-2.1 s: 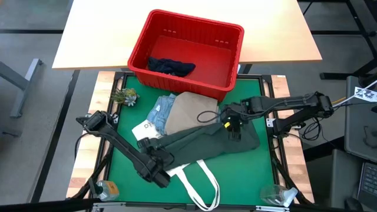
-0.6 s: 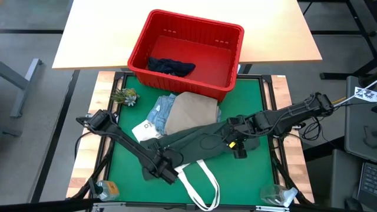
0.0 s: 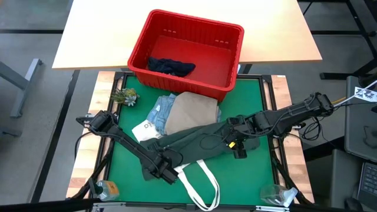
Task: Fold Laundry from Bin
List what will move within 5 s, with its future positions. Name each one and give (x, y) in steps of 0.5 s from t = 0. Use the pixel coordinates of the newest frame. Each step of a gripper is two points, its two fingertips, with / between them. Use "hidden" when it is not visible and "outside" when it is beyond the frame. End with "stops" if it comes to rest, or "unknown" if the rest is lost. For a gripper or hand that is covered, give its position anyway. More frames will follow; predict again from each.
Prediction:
robot's left gripper: (164, 156)/(165, 158) (159, 150)/(159, 150) (160, 137)/(160, 138) (154, 134)/(156, 137) (157, 138)/(160, 142) (168, 149)/(170, 153) (161, 139)/(163, 143) (158, 138)/(160, 142) (166, 152)/(168, 156) (162, 161)/(164, 165) (155, 166)/(157, 170)
robot's right gripper: (227, 146)/(226, 139) (227, 146)/(226, 139) (227, 146)/(226, 139) (226, 144)/(225, 137) (215, 148)/(214, 142) (210, 141)/(210, 135) (209, 134)/(209, 128) (210, 131)/(211, 125) (231, 141)/(232, 134) (242, 145)/(244, 139) (250, 143)/(251, 137)

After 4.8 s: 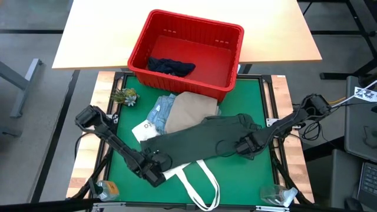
robot's left gripper: (157, 165)/(159, 169) (157, 167)/(158, 170) (154, 162)/(156, 166) (149, 156)/(153, 161) (143, 157)/(150, 162) (141, 159)/(148, 164) (141, 158)/(149, 162) (144, 161)/(151, 164) (147, 161)/(151, 163) (148, 161)/(149, 161) (154, 156)/(154, 156)
robot's right gripper: (248, 144)/(250, 139) (251, 142)/(253, 137) (250, 142)/(251, 136) (243, 145)/(244, 139) (243, 146)/(243, 139) (241, 146)/(242, 140) (241, 147)/(241, 140) stops

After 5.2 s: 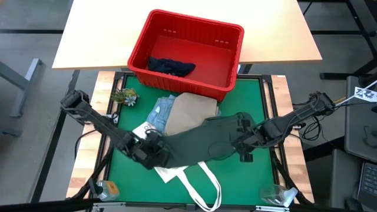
dark green pants: (203, 142) (214, 139) (222, 137) (227, 136) (231, 135) (232, 134) stops
robot's left gripper: (164, 153)/(164, 153) (191, 138)/(191, 138) (210, 132)/(210, 132) (233, 133)/(234, 133) (251, 132)/(251, 132) (253, 128)/(253, 129) (252, 126)/(252, 127) (253, 124)/(254, 129) (252, 126)/(253, 130) (252, 122)/(253, 127) (248, 114)/(250, 119)
robot's right gripper: (235, 146)/(235, 139) (229, 141)/(229, 133) (229, 139)/(229, 132) (228, 133)/(228, 125) (231, 130)/(231, 121) (231, 130)/(231, 121) (231, 130)/(231, 121) (231, 130)/(231, 121) (234, 130)/(233, 121) stops

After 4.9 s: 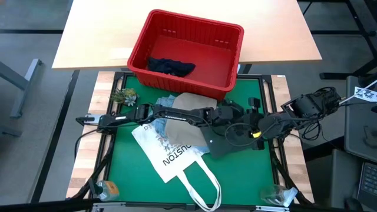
robot's left gripper: (246, 111)/(249, 116) (252, 126)/(253, 131) (252, 125)/(253, 130) (253, 125)/(254, 130) (254, 124)/(255, 129) (254, 123)/(255, 128) (242, 122)/(243, 128) (223, 130)/(224, 136) (207, 142)/(209, 147) (206, 132)/(209, 137) (209, 132)/(212, 136)
robot's right gripper: (236, 129)/(236, 121) (236, 129)/(236, 121) (247, 130)/(247, 122) (253, 119)/(256, 113) (252, 125)/(254, 119) (257, 125)/(260, 119) (254, 128)/(257, 122) (243, 133)/(245, 127) stops

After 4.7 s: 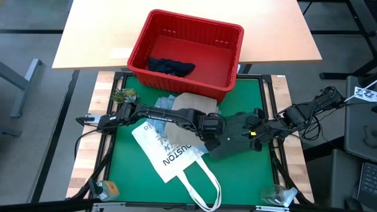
robot's left gripper: (208, 132)/(210, 136) (210, 132)/(212, 136) (211, 132)/(214, 136) (208, 133)/(211, 137) (202, 136)/(204, 141) (200, 136)/(201, 142) (199, 133)/(203, 140) (205, 133)/(210, 140) (195, 123)/(199, 130) (197, 128)/(201, 134) (202, 136)/(206, 139)

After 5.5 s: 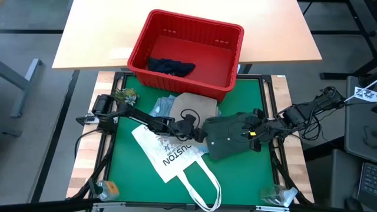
dark green pants: (233, 134) (233, 134) (233, 134) (233, 134) (230, 131) (225, 128) (220, 126) (218, 120) (217, 116) (217, 121) (216, 125)
robot's left gripper: (203, 133)/(208, 135) (208, 132)/(212, 133) (210, 132)/(212, 133) (211, 132)/(211, 132) (210, 124)/(210, 124) (211, 114)/(211, 114) (217, 112)/(217, 112) (220, 102)/(220, 102) (220, 102)/(220, 102) (220, 102)/(220, 102) (207, 110)/(207, 110)
robot's right gripper: (241, 135)/(242, 128) (241, 135)/(242, 129) (236, 136)/(237, 130) (236, 138)/(237, 131) (236, 137)/(237, 131) (235, 136)/(236, 130) (234, 136)/(235, 129) (233, 136)/(235, 130) (231, 135)/(232, 129) (231, 134)/(233, 127) (223, 130)/(225, 123)

